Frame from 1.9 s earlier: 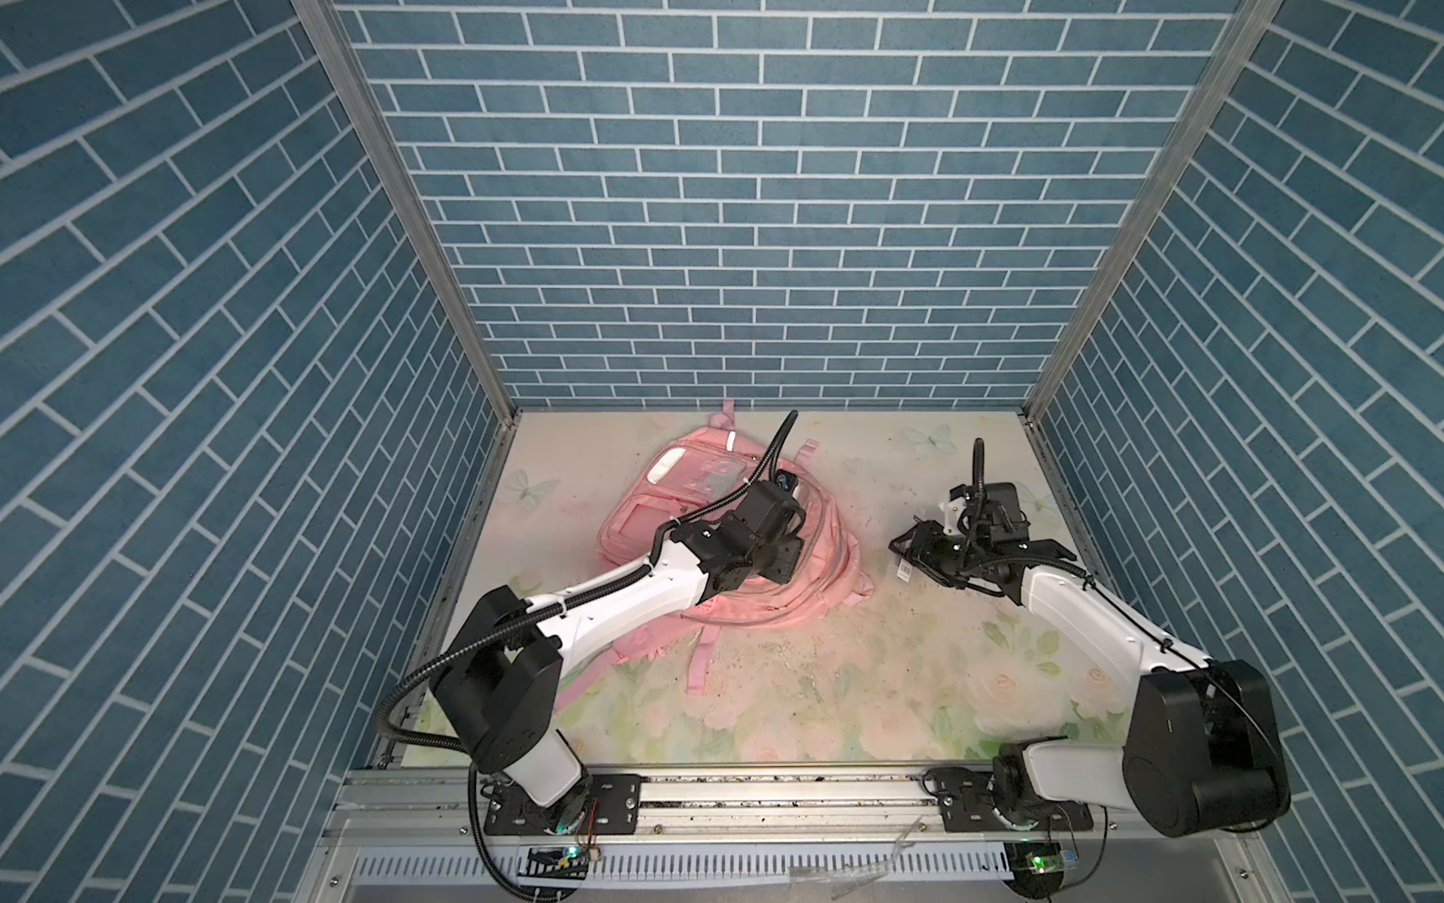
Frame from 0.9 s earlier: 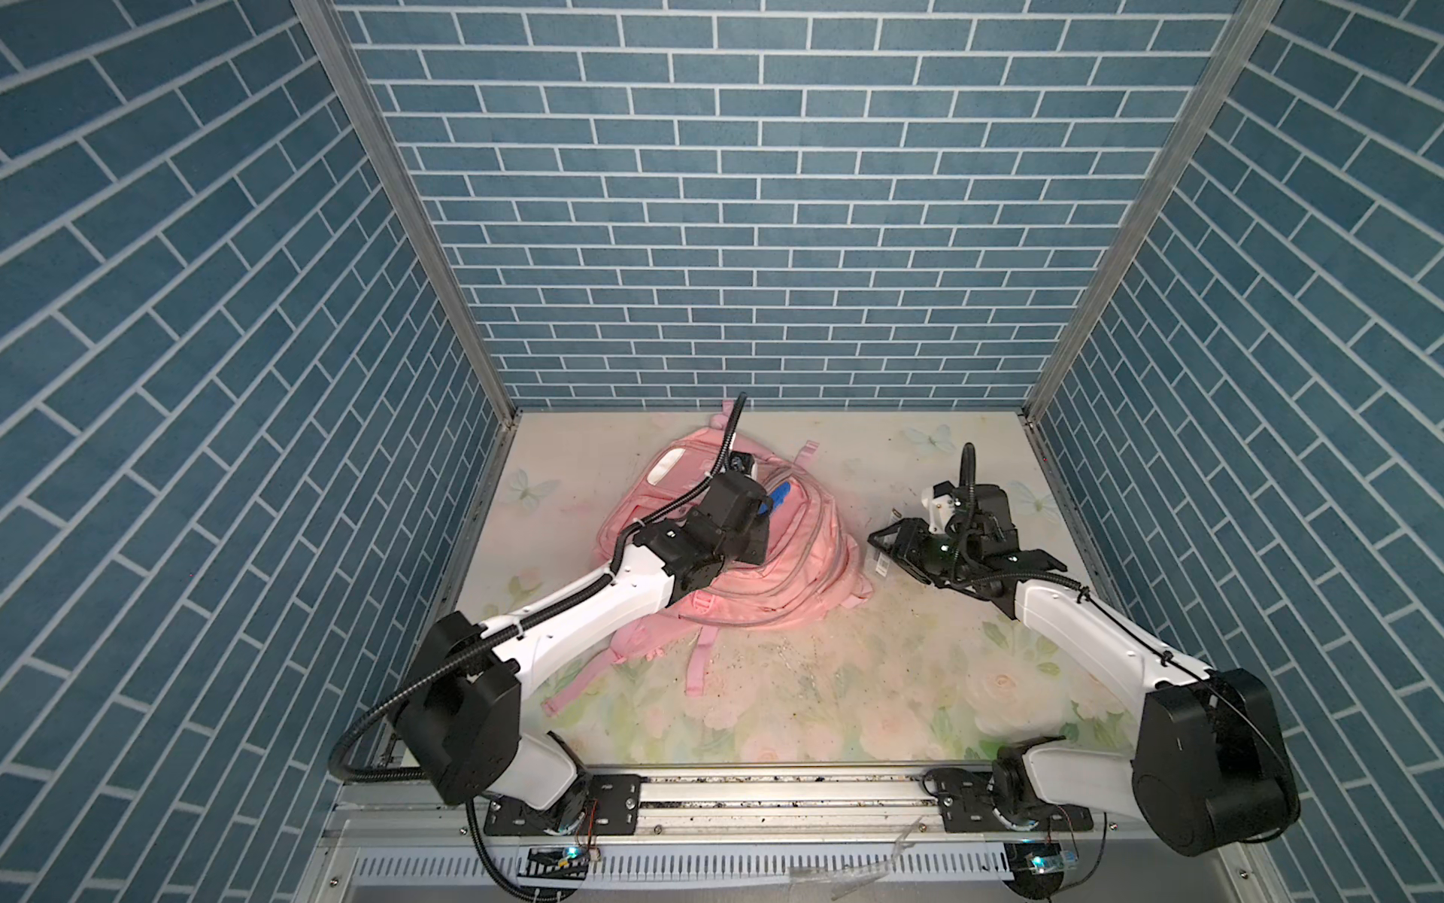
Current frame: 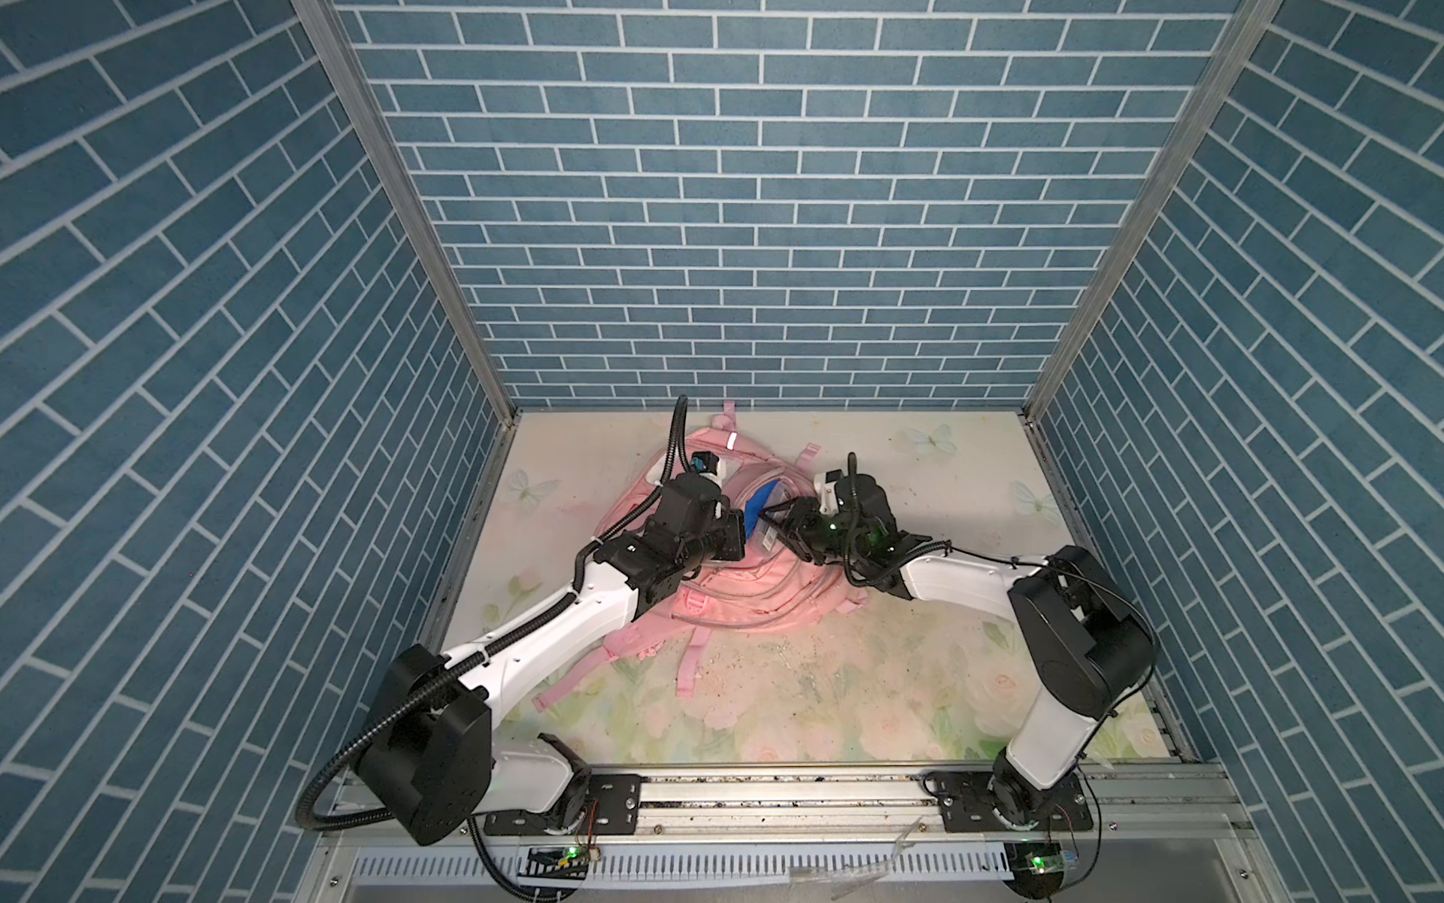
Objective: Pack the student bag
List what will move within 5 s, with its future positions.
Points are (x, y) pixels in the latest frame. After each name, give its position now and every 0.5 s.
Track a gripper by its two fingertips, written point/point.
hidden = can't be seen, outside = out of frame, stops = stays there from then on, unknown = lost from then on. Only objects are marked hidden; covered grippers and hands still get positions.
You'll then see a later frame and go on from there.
pink backpack: (731, 537) (731, 537) (731, 537) (731, 537) (744, 543) (760, 545) (769, 546) (768, 546) (767, 546) (767, 546) (778, 561)
robot's left gripper: (738, 519)/(739, 519) (741, 519)/(742, 519) (740, 519)/(741, 519) (742, 519)/(744, 519) (755, 525)/(756, 525) (796, 526)/(798, 526) (781, 498)/(805, 510) (761, 557)/(768, 585) (756, 564)/(761, 588) (756, 562)/(762, 589) (787, 594)/(787, 595)
robot's right gripper: (761, 513)/(772, 529) (744, 502)/(765, 529) (766, 516)/(782, 530) (770, 494)/(778, 501) (794, 489)/(814, 502) (889, 506)/(913, 523) (885, 523)/(907, 536) (821, 504)/(841, 511) (832, 534)/(853, 540) (829, 534)/(850, 541) (828, 516)/(847, 523)

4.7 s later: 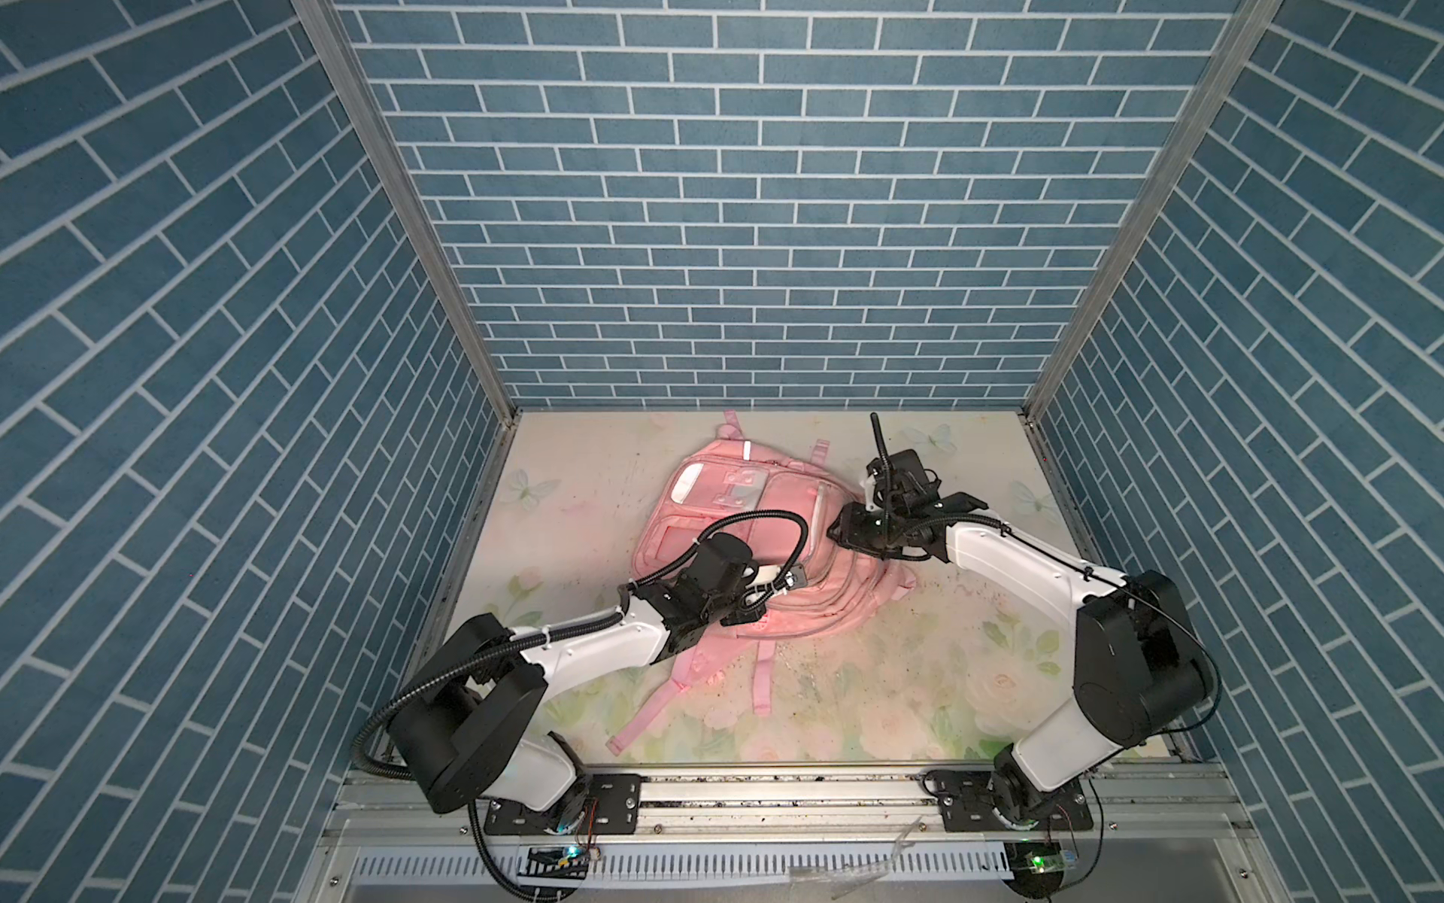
pink backpack: (767, 546) (785, 571) (791, 571) stops
robot's left gripper: (764, 576)/(764, 576) (803, 597)/(803, 599) (824, 584)/(825, 585) (826, 583)/(827, 585) (826, 583)/(827, 585) (826, 584)/(826, 585) (825, 583)/(826, 584) (828, 577)/(829, 578) (839, 574)/(840, 575) (850, 568)/(851, 569) (856, 560)/(857, 560)
robot's right gripper: (830, 533)/(851, 540) (828, 503)/(850, 510) (893, 528)/(909, 525) (846, 589)/(866, 579) (843, 589)/(864, 580) (854, 593)/(860, 591) (858, 588)/(869, 583) (851, 594)/(872, 580) (863, 584)/(884, 571) (873, 568)/(891, 559) (875, 550)/(885, 546)

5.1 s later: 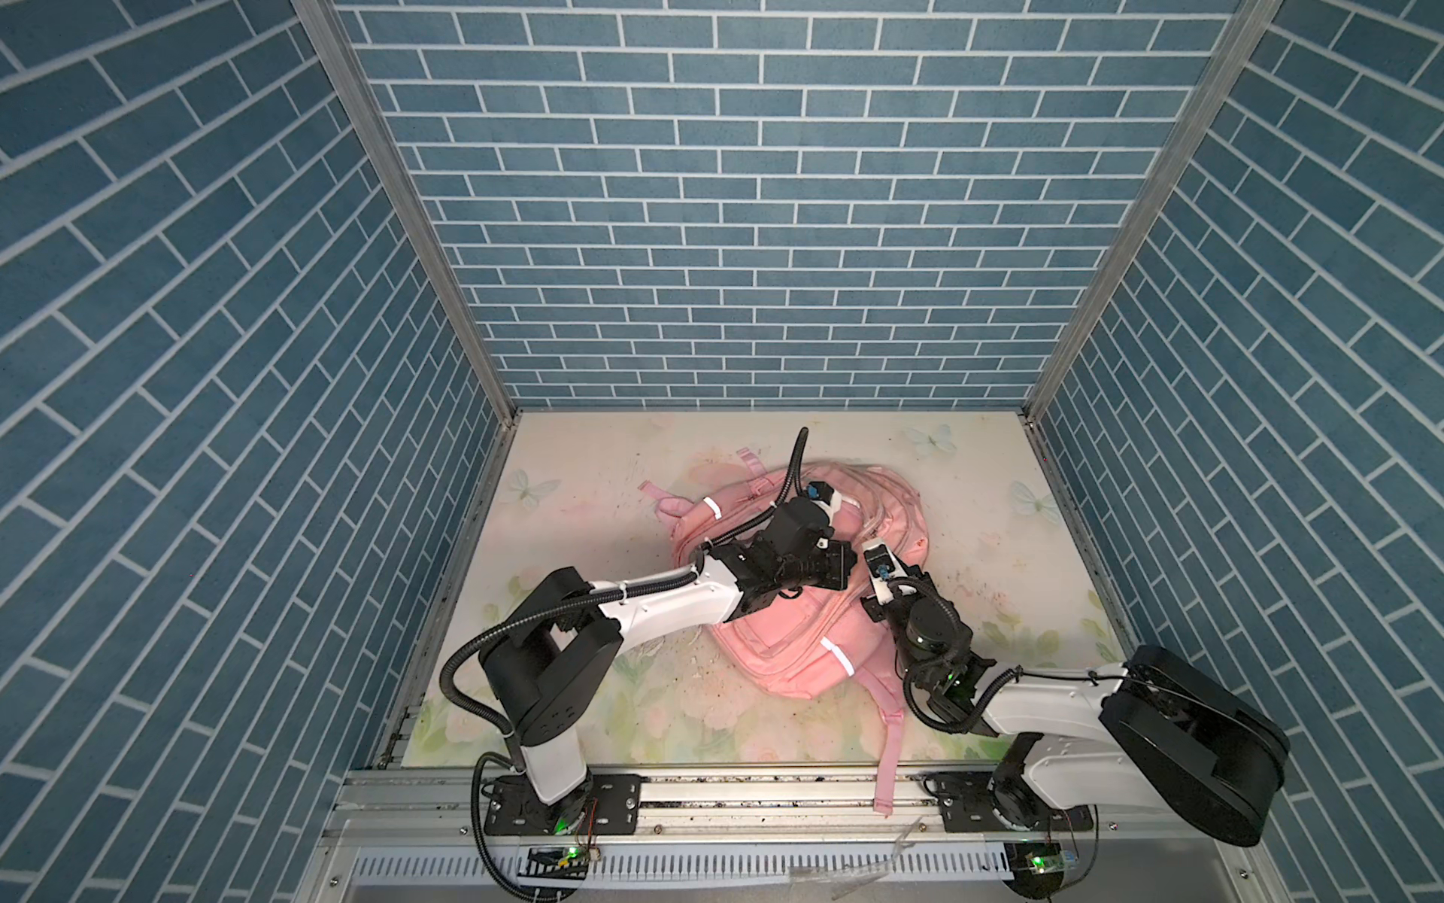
pink backpack: (801, 576) (801, 576) (799, 576) (790, 578) (776, 573) (764, 559) (760, 553) (757, 551) (754, 549) (752, 540) (751, 530)
robot's left gripper: (856, 559)/(857, 559) (856, 561)/(857, 561) (854, 562)/(856, 563) (836, 566)/(837, 567) (810, 565)/(811, 566) (765, 540)/(779, 561) (754, 581)/(776, 568) (775, 579)/(783, 555) (773, 570)/(777, 555) (766, 557)/(766, 556) (740, 544)/(741, 543)
robot's right gripper: (877, 547)/(884, 544) (880, 545)/(883, 544) (877, 548)/(880, 546) (878, 546)/(880, 544) (866, 544)/(868, 543) (832, 560)/(835, 559) (829, 560)/(831, 558) (825, 562)/(827, 560) (823, 566)/(825, 564) (842, 556)/(844, 555) (836, 550)/(837, 548)

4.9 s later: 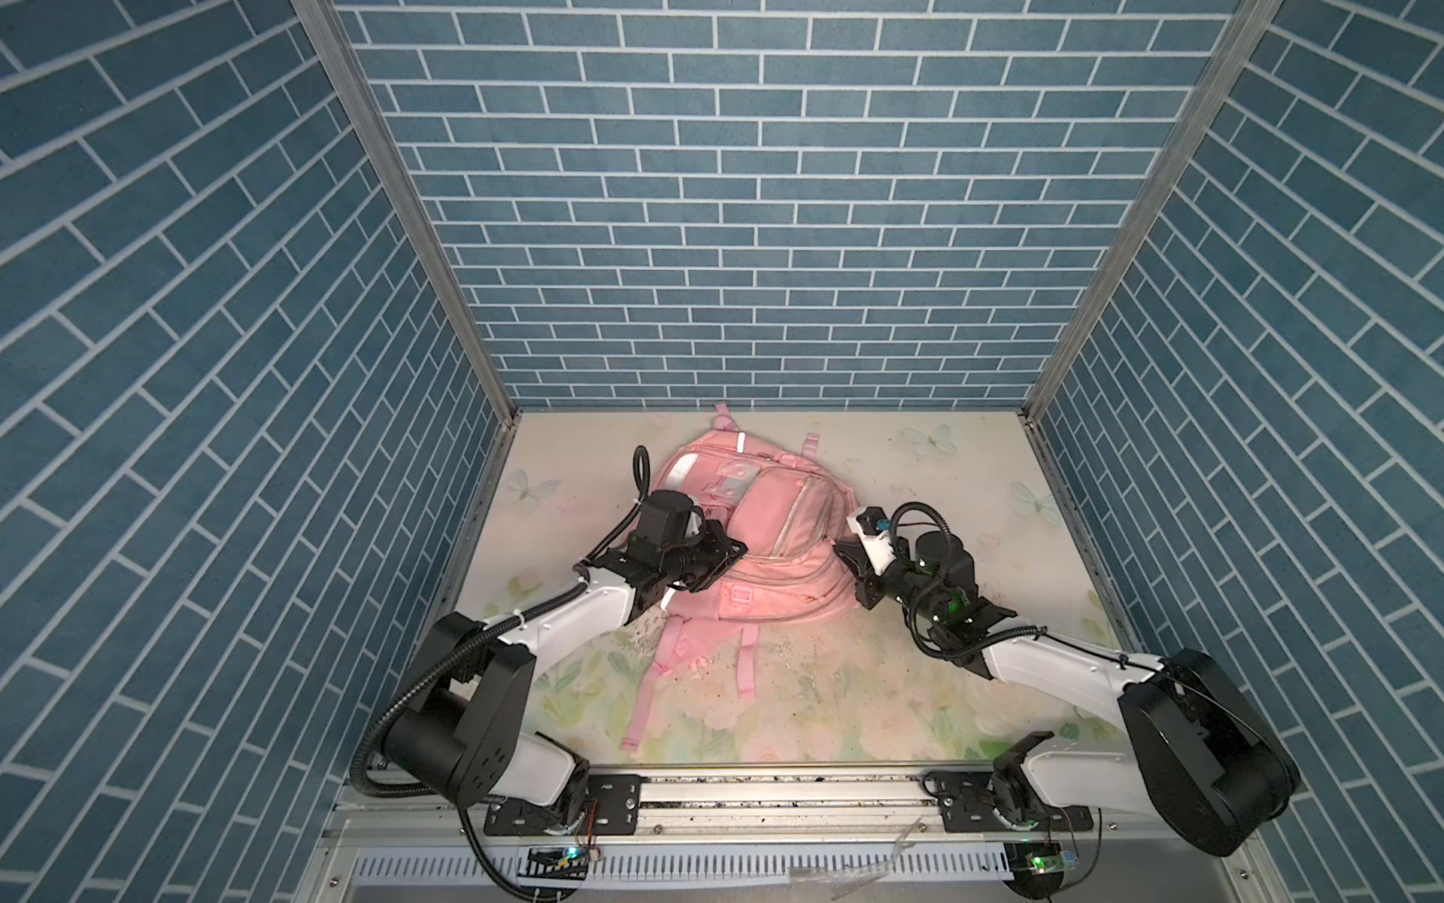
robot's left gripper: (743, 548)/(743, 548) (702, 519)/(721, 509) (714, 558)/(735, 536) (745, 548)/(746, 546) (734, 540)/(735, 539) (700, 528)/(702, 527) (696, 546)/(710, 530) (748, 560)/(759, 540) (758, 556)/(770, 536) (763, 544)/(764, 543) (748, 545)/(749, 544)
robot's right gripper: (838, 547)/(839, 545) (796, 555)/(797, 553) (791, 552)/(792, 551) (792, 553)/(793, 551) (831, 539)/(832, 538) (819, 548)/(820, 547) (799, 552)/(801, 550) stops

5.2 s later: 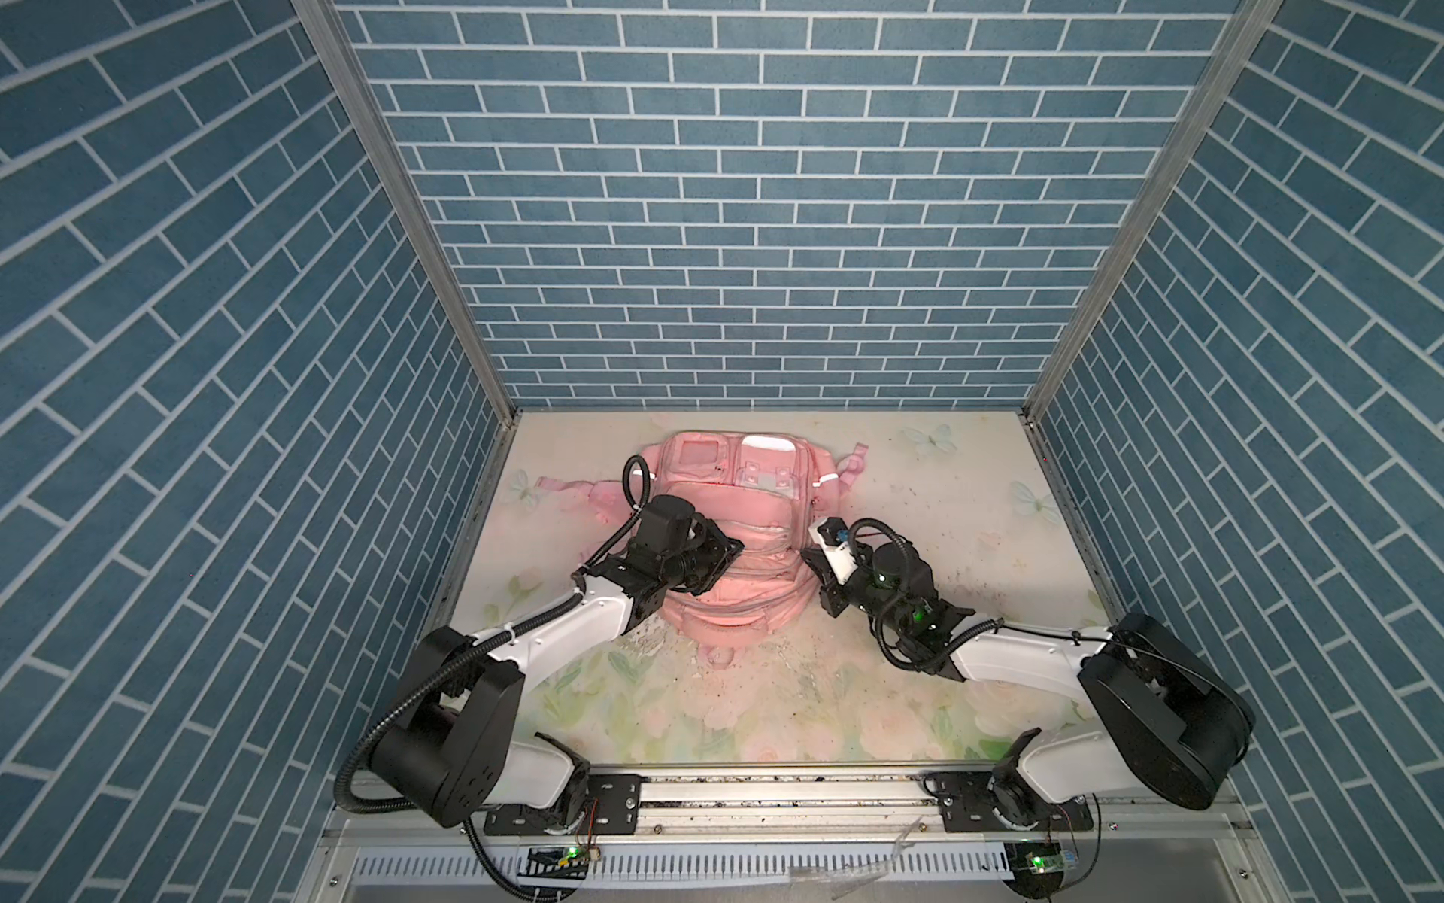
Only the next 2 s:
robot's left gripper: (738, 546)/(740, 545) (735, 548)/(736, 546) (735, 546)/(736, 544) (710, 544)/(728, 526) (579, 511)/(624, 493)
robot's right gripper: (806, 553)/(807, 552) (813, 542)/(814, 541) (811, 539)/(812, 538) (833, 534)/(866, 520) (945, 516)/(999, 521)

